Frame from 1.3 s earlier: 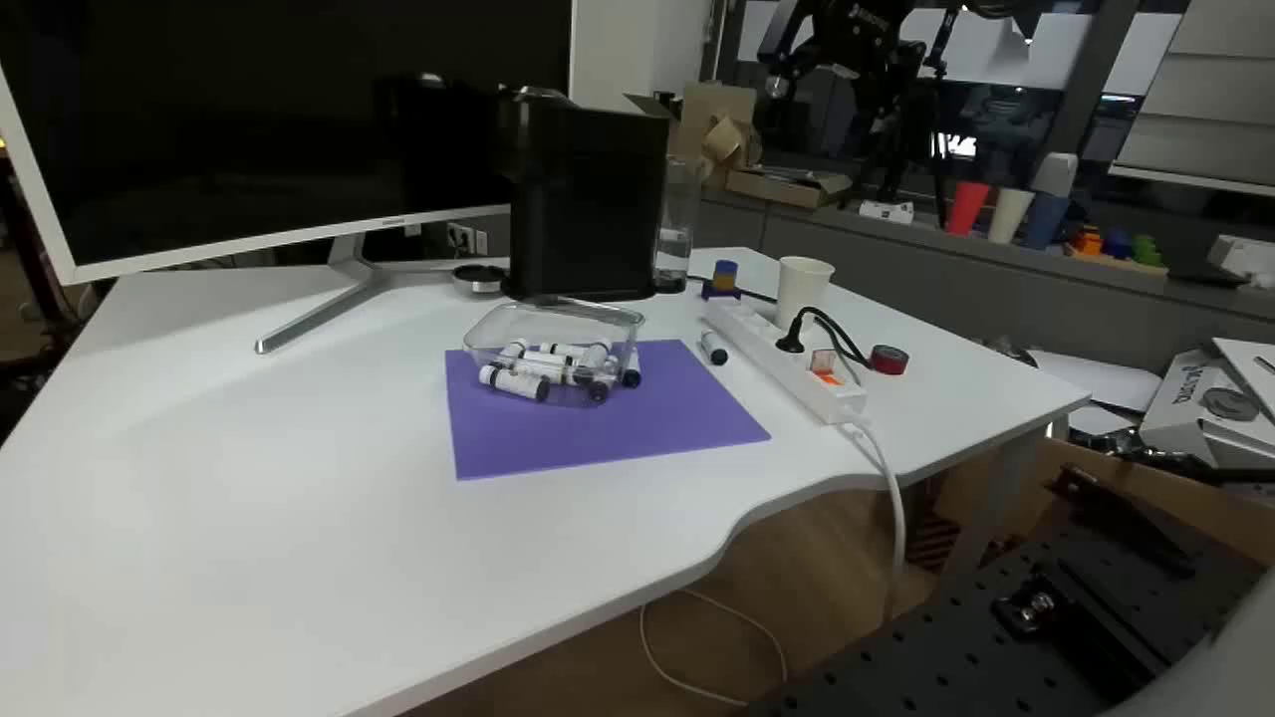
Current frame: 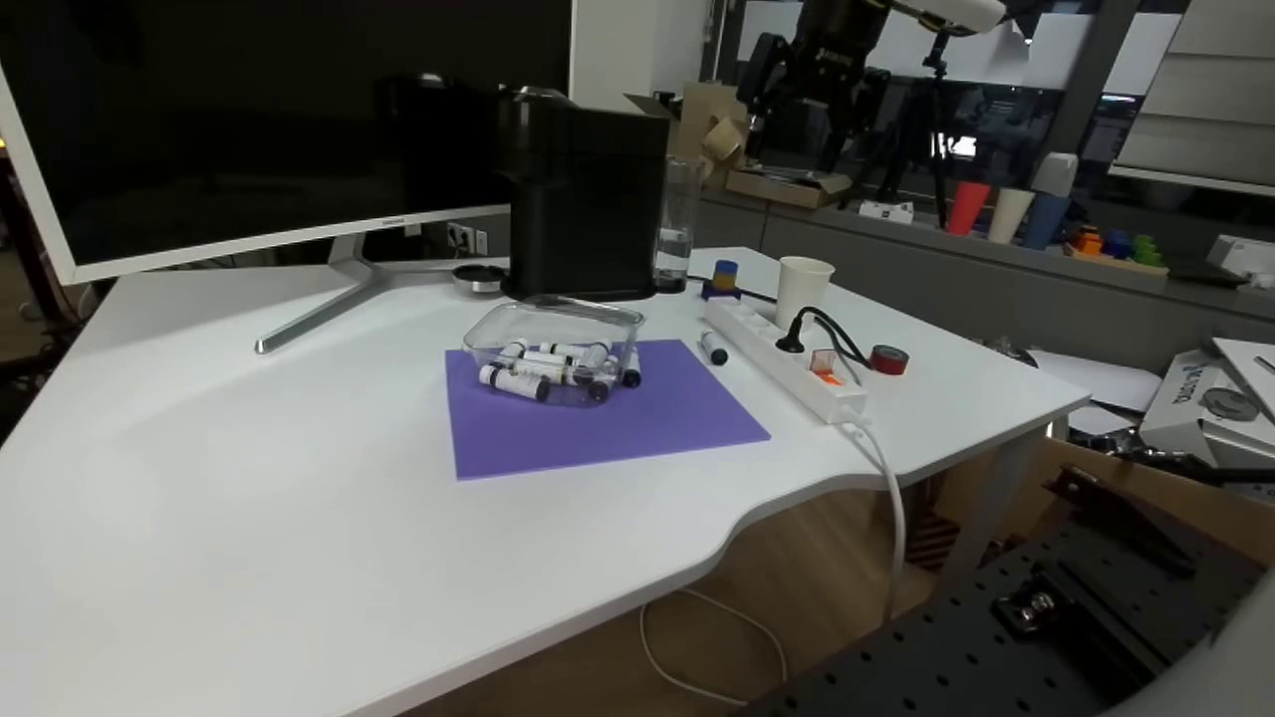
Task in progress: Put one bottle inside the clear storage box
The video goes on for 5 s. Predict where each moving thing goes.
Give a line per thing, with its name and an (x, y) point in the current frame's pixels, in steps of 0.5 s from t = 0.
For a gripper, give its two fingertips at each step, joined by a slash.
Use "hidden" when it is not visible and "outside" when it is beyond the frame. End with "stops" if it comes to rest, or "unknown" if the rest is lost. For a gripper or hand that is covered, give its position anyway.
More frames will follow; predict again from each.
small white bottle with dark cap: (713, 349) (713, 349) (713, 349) (713, 349) (713, 349) (713, 349) (713, 348) (710, 345) (694, 315) (636, 303) (584, 304)
gripper: (820, 170)/(755, 158) (793, 226)/(731, 221) (772, 274)/(712, 271) (766, 290)/(705, 287) (757, 328)/(702, 333) (740, 341)/(691, 349) (732, 345)/(695, 351) (725, 349)/(711, 351) (709, 321)/(695, 324) (658, 309)/(645, 313) (605, 305)/(593, 310)

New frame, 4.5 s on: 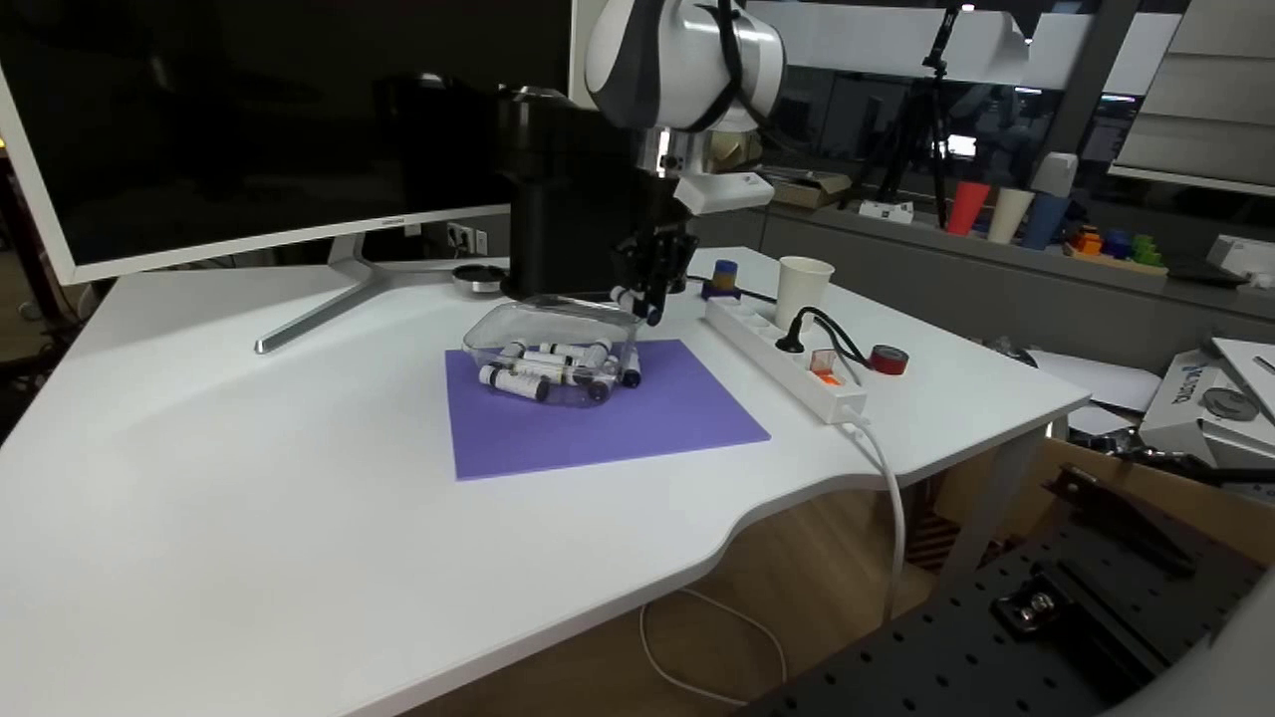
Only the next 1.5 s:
small white bottle with dark cap: (632, 303) (581, 305) (576, 326) (574, 349)
gripper: (653, 309)/(641, 313) (603, 307)/(591, 312) (609, 326)/(598, 331) (627, 325)/(597, 336)

